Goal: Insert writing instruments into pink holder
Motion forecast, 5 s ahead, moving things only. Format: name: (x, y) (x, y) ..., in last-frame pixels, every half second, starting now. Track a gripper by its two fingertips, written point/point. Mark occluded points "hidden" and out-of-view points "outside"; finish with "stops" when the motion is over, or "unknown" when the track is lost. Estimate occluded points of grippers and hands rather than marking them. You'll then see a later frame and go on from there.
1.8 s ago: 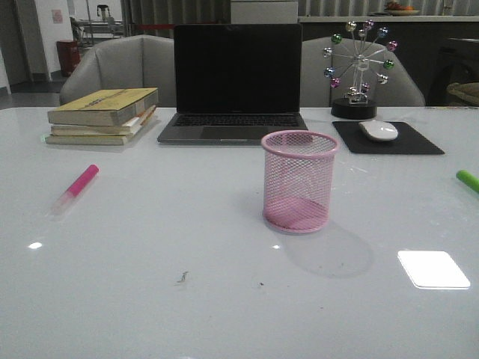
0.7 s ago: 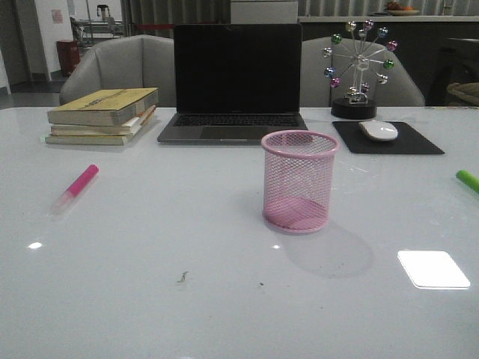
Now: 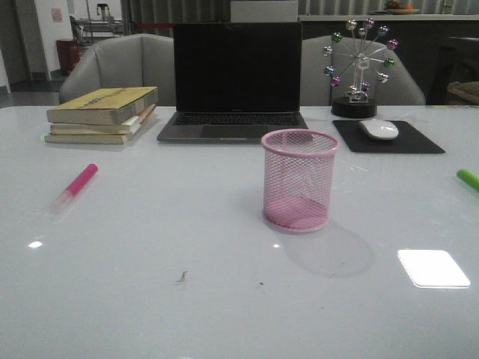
robot's left gripper: outside outside outside outside outside outside (3, 86)/(44, 83) (29, 110)/(65, 108) (42, 148)/(76, 146) (46, 164)/(80, 162) (56, 159)/(88, 159)

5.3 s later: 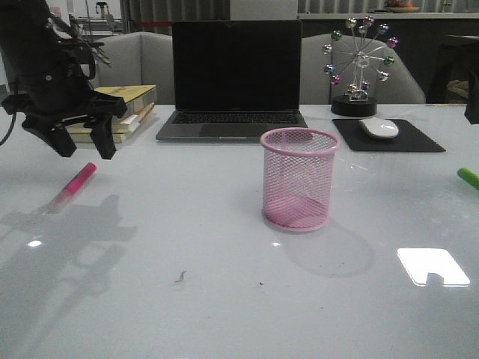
robot's left gripper: (73, 156)/(105, 157) (62, 165)/(94, 164) (59, 169)/(92, 168) (58, 180)/(92, 179) stops

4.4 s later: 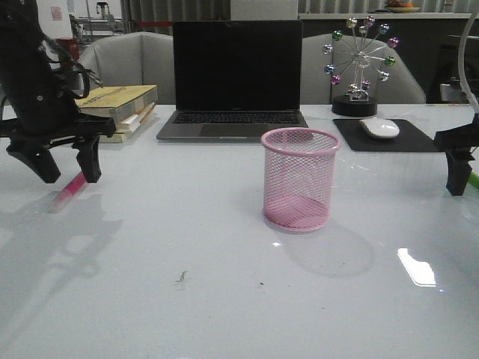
green highlighter: (474, 184) (474, 184) (474, 184) (474, 176) (470, 136) (453, 88) (403, 47) (376, 54) (356, 51) (336, 48) (303, 55)
robot's right gripper: outside outside outside outside outside (466, 52)/outside (416, 10)/(436, 11) outside/(417, 1) outside outside (322, 15)/(343, 17)

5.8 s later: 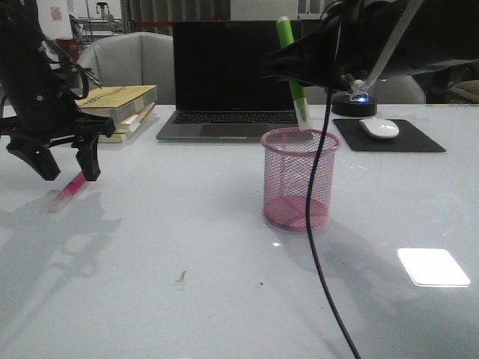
pink highlighter: (74, 188) (74, 188) (74, 188) (74, 188) (74, 188) (74, 188) (74, 188) (74, 188) (74, 188) (73, 186) (85, 110)
green highlighter: (295, 74) (291, 78) (297, 162) stops
robot's left gripper: (58, 179)/(91, 179) (58, 179)/(91, 179) (58, 179)/(91, 179) (57, 180)/(91, 179) (55, 183)/(89, 182) (58, 179)/(92, 177) (62, 175)/(94, 173) (58, 186)/(91, 184) (63, 191)/(96, 191) (71, 190)/(85, 190) (85, 114)/(99, 114)
robot's right gripper: (314, 30)/(334, 31) (305, 30)/(331, 30) (299, 24)/(337, 24) outside outside outside outside outside outside outside outside

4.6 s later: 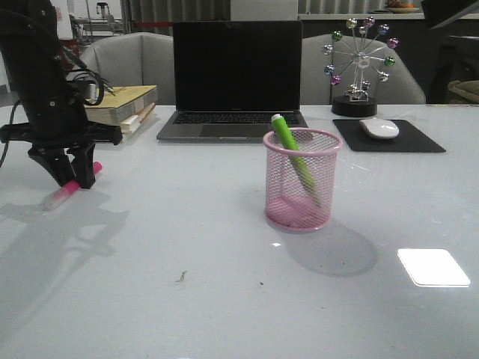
pink highlighter: (73, 186) (87, 96) (120, 69) (170, 43) (251, 33) (302, 49) (312, 74) (303, 123) (306, 160) (308, 168) (308, 168)
robot's left gripper: (73, 188)/(88, 188) (85, 96)/(99, 95) (115, 59)/(128, 59) (178, 33)/(192, 34) (281, 15)/(299, 14) (307, 55)/(324, 56) (316, 77)/(333, 78) (315, 82)/(333, 84) (307, 80)/(344, 83) outside outside

